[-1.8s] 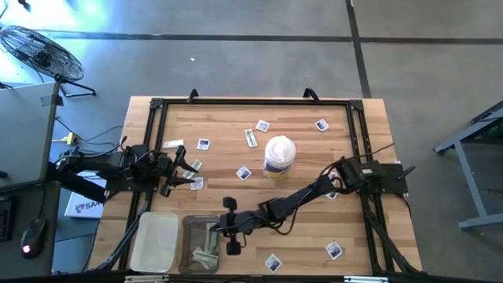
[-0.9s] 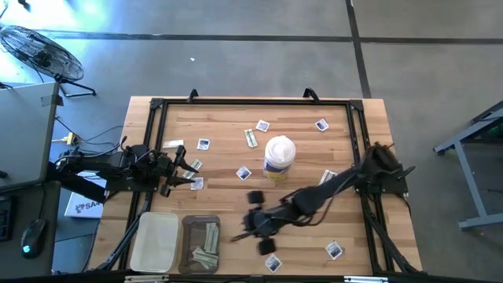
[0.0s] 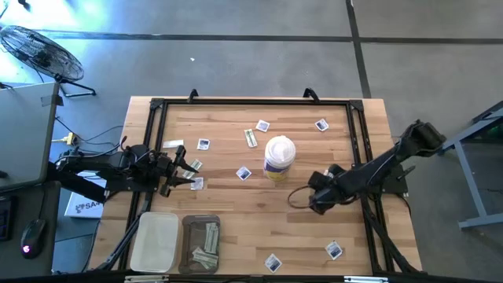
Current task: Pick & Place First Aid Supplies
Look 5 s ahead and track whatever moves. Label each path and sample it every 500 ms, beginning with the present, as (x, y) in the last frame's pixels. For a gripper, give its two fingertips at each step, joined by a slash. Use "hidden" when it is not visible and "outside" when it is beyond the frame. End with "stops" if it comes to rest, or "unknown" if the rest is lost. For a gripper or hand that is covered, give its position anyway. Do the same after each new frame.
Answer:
wrapped adhesive bandage: (325, 179) hidden hidden hidden hidden (215, 223) (214, 227) (213, 234) stops
robot's right gripper: (318, 190)/(320, 187) (318, 188)/(321, 184) (319, 187)/(319, 186) (309, 194)/(309, 194) (271, 229)/(271, 229) (231, 237)/(231, 237) (210, 241)/(210, 241) (210, 242)/(210, 238) (243, 267)/(242, 263) (276, 272)/(274, 265) (275, 279)/(272, 272)

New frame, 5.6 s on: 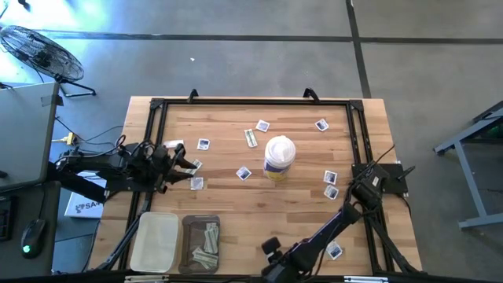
blue and white wipe packet: hidden hidden (248, 236) (228, 224) (215, 221) (213, 221) (211, 219) (210, 220) hidden hidden hidden
robot's left gripper: (197, 169)/(193, 176) (194, 178)/(190, 185) (189, 187)/(184, 194) (198, 196)/(193, 204) (210, 206)/(206, 214) (217, 222)/(212, 229) (212, 228)/(208, 234) (211, 230)/(211, 230) (217, 219)/(217, 219) (186, 238)/(186, 238) (175, 234)/(175, 234)
robot's right gripper: (276, 267)/(274, 263) (271, 256)/(271, 255) (255, 245)/(255, 245) (228, 235)/(228, 235) (219, 239)/(219, 239) (218, 241)/(218, 241) (211, 235)/(211, 235) (207, 227)/(207, 227) (229, 231)/(226, 224) (243, 223)/(241, 217) (241, 223)/(239, 218)

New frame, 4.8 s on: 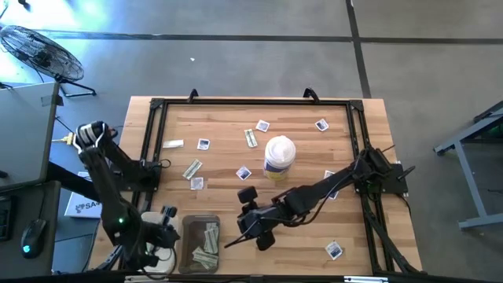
blue and white wipe packet: (244, 173) (244, 173) (244, 173) (244, 173) (244, 173) (244, 173) (244, 173) (244, 173) (244, 173) (244, 173) (235, 187)
robot's left gripper: (179, 238)/(179, 238) (172, 225)/(172, 225) (177, 222)/(177, 223) (170, 229)/(170, 234) (202, 213)/(202, 219) (233, 184)/(235, 189) (239, 162)/(241, 166) (242, 162)/(244, 165) (244, 164)/(246, 168) (245, 167)/(246, 169) (246, 171)/(246, 171)
robot's right gripper: (241, 223)/(239, 218) (242, 224)/(240, 218) (242, 225)/(240, 219) (243, 227)/(241, 221) (244, 225)/(242, 219) (269, 213)/(269, 207) (280, 214)/(280, 209) (272, 216)/(272, 211) stops

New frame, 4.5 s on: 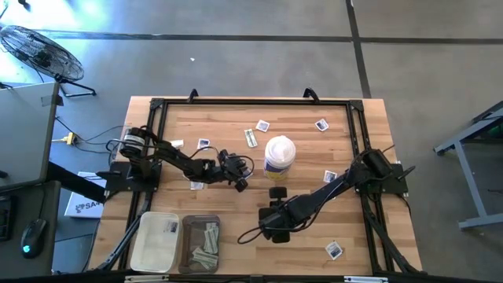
blue and white wipe packet: (244, 173) (235, 187) (226, 200) hidden hidden hidden hidden hidden (171, 226) hidden hidden
robot's left gripper: (245, 167)/(246, 169) (246, 171)/(246, 171) (230, 197)/(230, 197) (182, 227)/(182, 227) (175, 227)/(175, 227) (175, 226)/(175, 227) (171, 226)/(170, 231) (191, 202)/(191, 208) (194, 191)/(195, 196) stops
robot's right gripper: (271, 216)/(271, 211) (272, 216)/(272, 211) (273, 216)/(272, 210) (271, 215)/(270, 210) (269, 216)/(269, 211) (268, 216)/(268, 211) (284, 217)/(284, 211) (334, 243)/(337, 238) (332, 244)/(336, 238) (333, 248)/(337, 242) (331, 241)/(332, 240)

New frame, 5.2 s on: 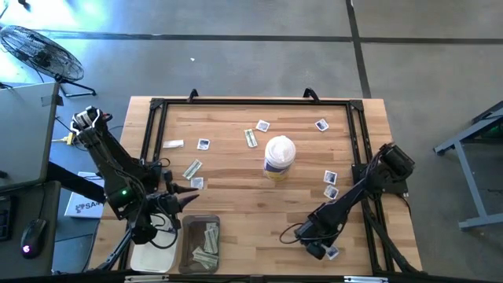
blue and white wipe packet: (330, 251) (299, 227) (268, 202) (249, 187) (249, 187) (237, 192) (186, 214) (167, 222) hidden hidden hidden
robot's left gripper: (198, 190)/(199, 195) (201, 186)/(202, 191) (223, 180)/(225, 189) (245, 180)/(247, 190) (250, 183)/(251, 186) (237, 188)/(237, 188) (181, 210)/(181, 210) (160, 226)/(160, 226) (161, 229)/(161, 230) (165, 227)/(164, 231) (199, 210)/(198, 215)
robot's right gripper: (329, 241)/(329, 241) (282, 222)/(282, 222) (252, 193)/(252, 193) (254, 184)/(254, 183) (253, 185)/(253, 185) (256, 190)/(257, 186) (256, 204)/(258, 199) (252, 188)/(254, 183) (244, 198)/(245, 193) (247, 189)/(249, 184) (275, 188)/(277, 183)

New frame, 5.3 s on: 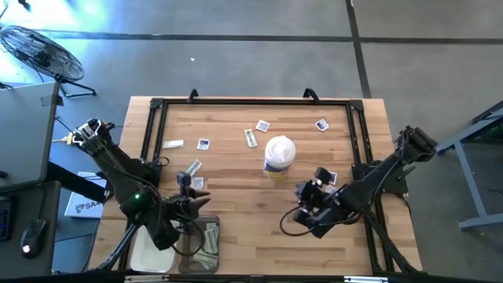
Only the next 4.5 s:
blue and white wipe packet: (331, 192) hidden hidden hidden hidden hidden (327, 176) (325, 180) hidden hidden
robot's left gripper: (210, 193)/(210, 198) (214, 193)/(215, 197) (217, 196)/(217, 200) (219, 198)/(220, 203) (219, 198)/(219, 203) (219, 198)/(220, 203) (219, 197)/(220, 201) (225, 191)/(226, 196) stops
robot's right gripper: (293, 189)/(295, 185) (319, 194)/(321, 190) (318, 194)/(323, 187) (326, 196)/(331, 190) (324, 195)/(328, 191) (325, 193)/(325, 192) (309, 194)/(309, 194) (312, 188)/(314, 186) (306, 187)/(309, 184) (309, 185)/(312, 183)

